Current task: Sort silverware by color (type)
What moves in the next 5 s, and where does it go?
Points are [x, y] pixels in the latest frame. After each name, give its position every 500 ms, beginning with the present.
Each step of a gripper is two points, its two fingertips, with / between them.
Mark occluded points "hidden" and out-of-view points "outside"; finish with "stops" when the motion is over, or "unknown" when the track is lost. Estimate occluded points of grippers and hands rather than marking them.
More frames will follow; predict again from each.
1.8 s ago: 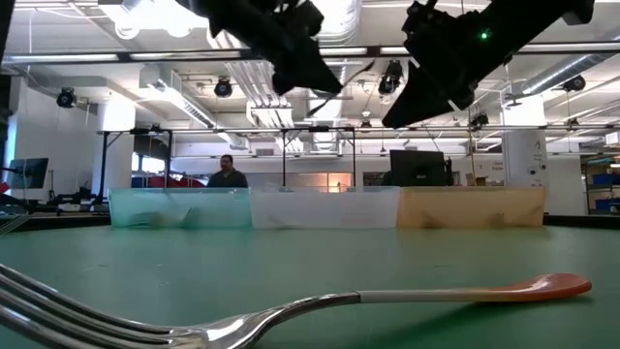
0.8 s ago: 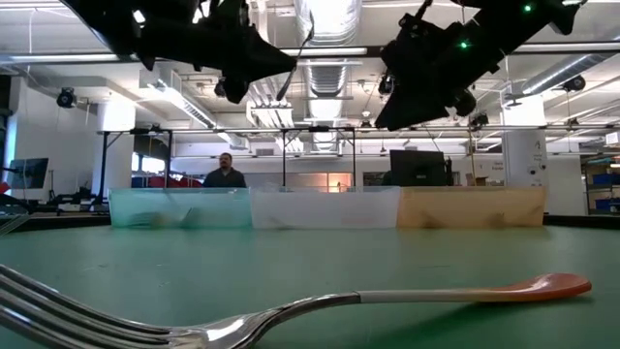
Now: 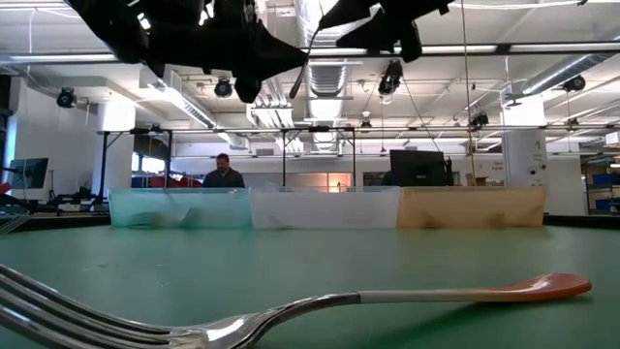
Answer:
green-handled fork: [307, 55] [310, 50] [321, 55] [323, 51] [335, 42] [380, 210] [375, 227] [375, 227] [375, 227] [375, 227] [381, 228]
robot's left gripper: [306, 58]/[306, 58] [308, 51]/[308, 51] [320, 56]/[320, 56] [321, 49]/[321, 49] [334, 44]/[334, 44] [330, 51]/[330, 51] [290, 75]/[290, 75] outside outside outside outside
robot's right gripper: [322, 30]/[337, 46] [320, 31]/[335, 48] [320, 30]/[335, 47] [322, 36]/[337, 52] [326, 41]/[333, 48] [335, 46]/[335, 46] [375, 133]/[378, 134] [372, 211]/[376, 209] [370, 220]/[373, 218] [376, 235]/[381, 231] [391, 248]/[391, 248]

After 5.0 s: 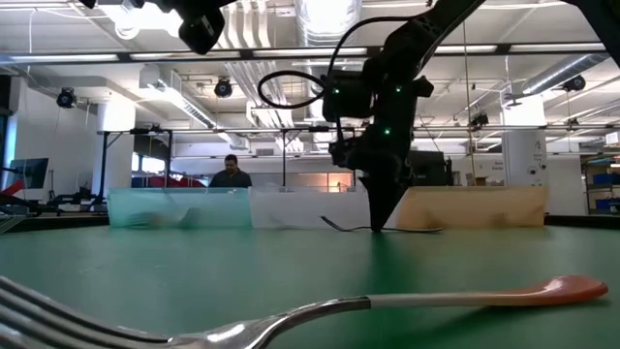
green-handled fork: [381, 228] [424, 161] [447, 154] [459, 187] [470, 221] stops
orange-handled fork: hidden hidden hidden hidden hidden hidden hidden [480, 134] [385, 138] [339, 193] [331, 221]
robot's left gripper: outside outside outside [246, 4]/[246, 4] [250, 21]/[250, 21] [257, 2]/[257, 2] outside outside outside outside outside
robot's right gripper: [391, 248]/[391, 248] [405, 144]/[405, 144] [459, 151]/[460, 151] [482, 139]/[485, 141] outside/[618, 153] outside outside outside [380, 142]/[380, 142] [334, 138]/[335, 137] [365, 119]/[370, 129]

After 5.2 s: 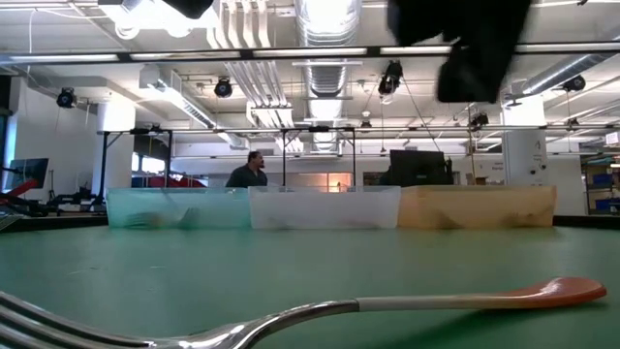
orange-handled fork: hidden hidden hidden hidden hidden hidden hidden [335, 128] [333, 164] [331, 201] [329, 223]
robot's right gripper: [497, 75]/[489, 100] outside outside outside outside outside [564, 130]/[563, 130] [323, 124]/[323, 124] [321, 138]/[322, 138] [329, 126]/[333, 133] [400, 116]/[390, 126]

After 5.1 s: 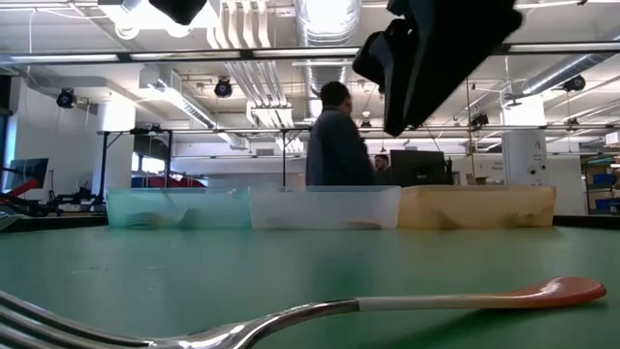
orange-handled fork: [291, 316] [291, 316] [291, 316] [281, 224] [272, 131] [296, 132] [322, 166] [333, 201] [336, 222] stops
robot's right gripper: [412, 124]/[397, 133] [404, 194]/[379, 204] [418, 324]/[391, 316] [388, 320]/[386, 319] [291, 77]/[291, 77] [292, 141]/[292, 141] [327, 166]/[327, 166] [327, 164]/[330, 166] [360, 171]/[365, 176] [364, 171]/[367, 176] [349, 168]/[353, 173]

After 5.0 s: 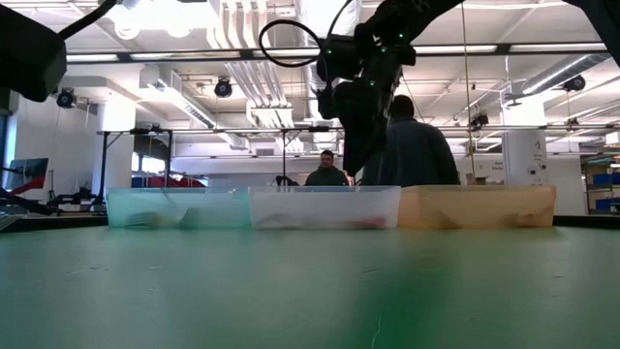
orange-handled fork: [2, 225] [2, 225] [2, 225] [2, 225] [5, 204] [34, 109] [155, 48] [211, 100] [266, 138] [312, 169] [311, 200]
robot's left gripper: outside outside outside outside outside outside [169, 30]/[169, 30] [217, 88]/[217, 88] [293, 127]/[293, 127] [317, 163]/[317, 163] [307, 168]/[309, 169]
robot's right gripper: [349, 168]/[353, 173] [331, 162]/[335, 167] [330, 162]/[334, 167] [328, 161]/[332, 166] [327, 161]/[331, 166] [326, 160]/[330, 165] [309, 148]/[315, 154] [335, 93]/[341, 97] [362, 69]/[367, 73] stops

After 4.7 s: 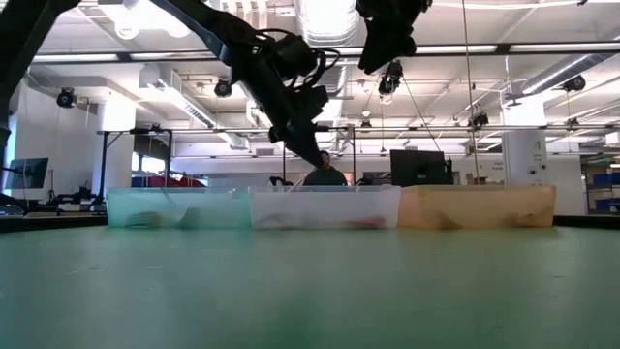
orange-handled fork: [315, 170] [308, 221] stops
green-handled utensil: hidden hidden hidden hidden hidden hidden hidden hidden [160, 32] [134, 19] [60, 2]
robot's left gripper: [321, 164]/[321, 164] [289, 171]/[294, 170] [178, 129]/[191, 122] outside outside outside outside outside [121, 115]/[121, 115] outside outside
robot's right gripper: [362, 68]/[367, 72] [361, 68]/[366, 72] [361, 68]/[366, 72] [361, 68]/[366, 73] [361, 68]/[366, 73] [361, 68]/[366, 73] [361, 68]/[366, 73] [361, 68]/[366, 73] [361, 68]/[366, 73] [361, 68]/[366, 73] [351, 61]/[358, 67]

